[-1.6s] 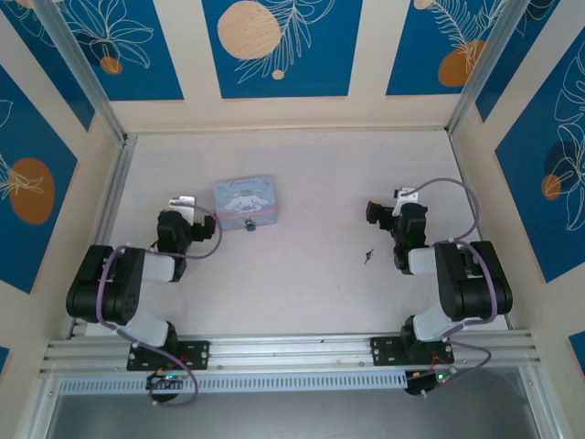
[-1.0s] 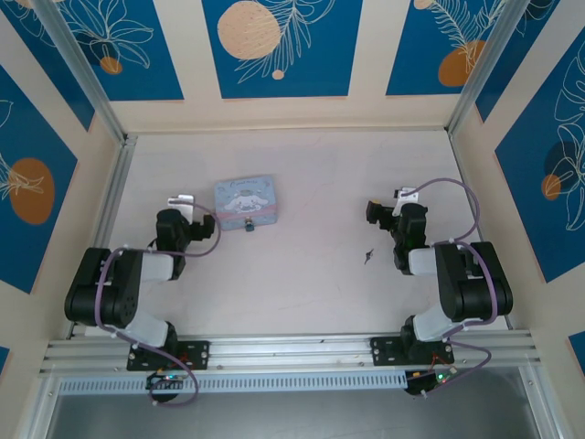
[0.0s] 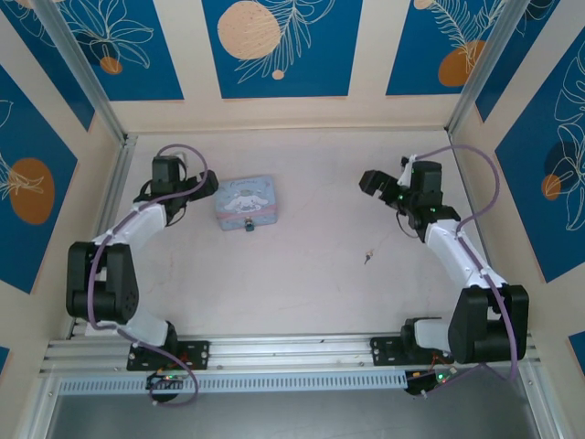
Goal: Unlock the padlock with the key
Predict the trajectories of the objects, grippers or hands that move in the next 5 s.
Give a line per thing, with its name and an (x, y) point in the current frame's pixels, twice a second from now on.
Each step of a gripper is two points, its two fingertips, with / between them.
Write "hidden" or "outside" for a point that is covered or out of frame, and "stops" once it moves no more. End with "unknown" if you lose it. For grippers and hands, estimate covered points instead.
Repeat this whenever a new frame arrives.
light blue cartoon tin box: (246, 202) (260, 206) (273, 210) (279, 211) stops
small blue padlock: (250, 225) (260, 229) (270, 233) (274, 234) (274, 234) (274, 234) (274, 234) (274, 234) (274, 234) hidden hidden
small keys on a ring: (368, 256) (368, 256) (368, 256) (368, 256) (368, 256) hidden hidden (315, 230) (318, 230) hidden hidden
robot's left gripper: (183, 189)/(211, 180) (228, 197)/(255, 190) (247, 213)/(273, 205) (223, 210)/(249, 198) (219, 216)/(246, 204) (219, 219)/(246, 207) (237, 217)/(260, 203) (284, 212)/(299, 197) (298, 218)/(308, 205) (307, 225)/(311, 213) (315, 229)/(317, 219)
robot's right gripper: (365, 178)/(390, 190) (353, 209)/(374, 225) (365, 228)/(388, 249) (365, 246)/(380, 258) (363, 252)/(377, 260) (371, 255)/(371, 255) (333, 229)/(333, 229) (315, 231)/(315, 231) (319, 226)/(319, 226) (322, 218)/(322, 219) (324, 215)/(324, 215)

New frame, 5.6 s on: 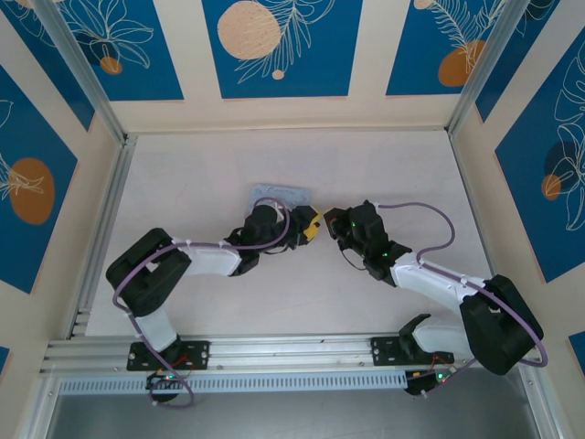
small keys on a ring: (323, 215) (323, 215) (323, 216) (322, 217) (319, 214) (317, 204) (321, 212) (321, 210) (320, 212) (316, 211) (309, 211)
robot's left gripper: (319, 225)/(321, 215) (322, 219)/(323, 213) (323, 219)/(323, 215) (324, 218)/(324, 218) (315, 211)/(315, 211) (309, 205)/(309, 205) (313, 208)/(313, 208) (314, 207)/(314, 207) (314, 207)/(314, 207) (295, 205)/(306, 191) (292, 214)/(299, 196)
robot's right gripper: (326, 213)/(326, 214) (327, 214)/(327, 214) (327, 213)/(327, 213) (328, 212)/(328, 214) (366, 195)/(371, 211) (345, 186)/(351, 192) (326, 195)/(329, 197) (320, 200)/(322, 202) (322, 208)/(322, 208) (322, 211)/(322, 211) (312, 207)/(312, 207)

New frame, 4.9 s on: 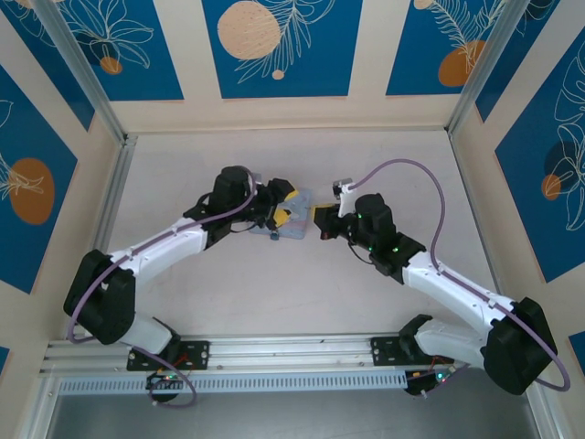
small keys on a ring: (312, 211) (299, 209) (294, 211) (294, 211) hidden hidden (294, 186) (291, 182) stops
robot's left gripper: (290, 212)/(297, 193) (295, 215)/(300, 202) (297, 214)/(300, 205) (298, 208)/(298, 208) (301, 200)/(301, 200) (302, 189)/(302, 189) (291, 177)/(291, 177) (288, 168)/(288, 168) stops
robot's right gripper: (315, 209)/(315, 208) (303, 209)/(303, 209) (298, 211)/(298, 211) (299, 210)/(299, 210) (329, 191)/(347, 189) (316, 195)/(321, 202) (308, 185)/(309, 191) (297, 180)/(297, 185) (292, 178)/(292, 182) stops

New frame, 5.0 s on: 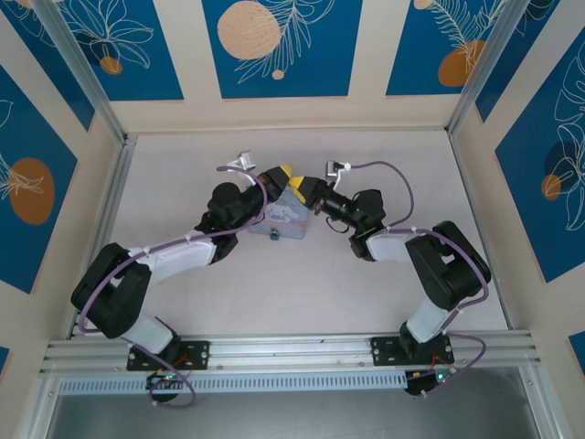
light blue cartoon tin box: (279, 211) (279, 211) (279, 211) (279, 211) (279, 211) (279, 211) (280, 210) (283, 208) (285, 205) (288, 203) (289, 202)
small keys on a ring: (291, 181) (286, 184) (295, 189) (304, 194) (314, 198) (324, 207) (327, 216) (327, 212) (319, 205) (310, 198) (307, 195)
robot's left gripper: (289, 168)/(289, 168) (285, 171)/(285, 171) (284, 172)/(284, 172) (283, 173)/(284, 173) (248, 187)/(271, 181) (250, 248)/(277, 249) (262, 241)/(287, 244) (278, 232)/(301, 236) (283, 232)/(305, 234) (287, 230)/(308, 230) (292, 227)/(309, 224)
robot's right gripper: (291, 180)/(291, 181) (288, 182)/(288, 182) (286, 181)/(286, 182) (287, 182)/(287, 182) (319, 197)/(319, 197) (329, 204)/(330, 204) (332, 210)/(332, 211) (333, 206)/(333, 206) (323, 189)/(323, 189) (310, 189)/(311, 189) (310, 192)/(310, 192)

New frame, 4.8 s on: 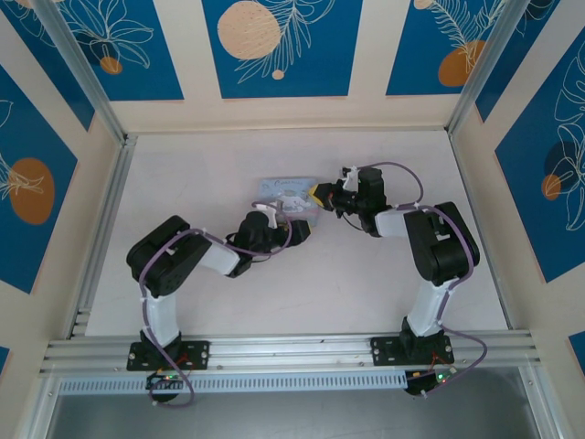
light blue cartoon tin box: (289, 202) (290, 202) (290, 202) (290, 202) (290, 201) (291, 202) (295, 203) (301, 207) (305, 209) stops
small blue padlock: hidden hidden hidden hidden hidden hidden (303, 222) (307, 217) (309, 215) stops
small keys on a ring: (307, 195) (306, 196) (305, 196) (305, 196) (305, 197) (307, 192) (320, 206) (325, 227) (323, 228) (320, 225) (317, 222)
robot's left gripper: (291, 228)/(309, 226) (291, 228)/(306, 224) (291, 229)/(303, 226) (292, 228)/(299, 226) (295, 227)/(298, 226) (298, 229)/(300, 229) (301, 225)/(302, 225) (305, 222)/(306, 222) (306, 214)/(306, 214) stops
robot's right gripper: (310, 191)/(310, 192) (309, 194)/(309, 194) (308, 193)/(308, 193) (308, 194)/(308, 194) (308, 195)/(308, 195) (311, 191)/(311, 191) (325, 198)/(325, 198) (331, 231)/(331, 231) (325, 226)/(325, 226) (325, 221)/(325, 222) (321, 218)/(321, 218)

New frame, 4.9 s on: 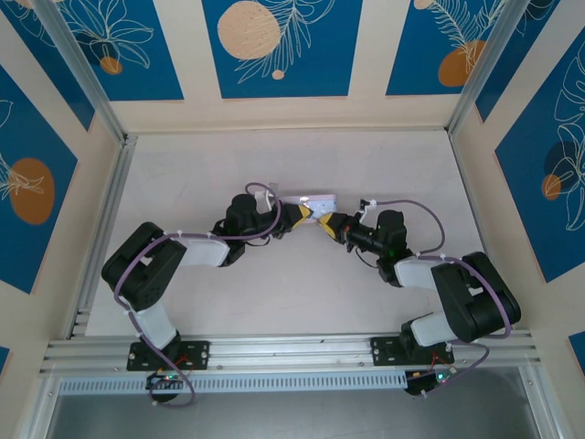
light blue cartoon tin box: (305, 209) (304, 208) (302, 206) (300, 204) (299, 203) (299, 203) (300, 206) (303, 214) (300, 219) stops
small keys on a ring: (317, 222) (315, 219) (313, 216) (310, 213) (311, 210) (312, 209) (312, 213) (316, 222) (324, 236) (319, 240) (313, 233)
robot's left gripper: (306, 212)/(307, 212) (306, 213)/(306, 213) (306, 212)/(306, 211) (305, 208)/(305, 208) (304, 207)/(304, 207) (306, 208)/(306, 208) (304, 207)/(304, 207) (306, 216)/(306, 216) (301, 219)/(301, 219) stops
robot's right gripper: (322, 219)/(322, 219) (321, 217)/(321, 217) (319, 215)/(319, 215) (315, 212)/(315, 212) (316, 208)/(316, 208) (319, 206)/(319, 206) (315, 209)/(315, 209) (320, 219)/(320, 219) (327, 231)/(327, 231) (323, 236)/(323, 236) (317, 230)/(317, 230)

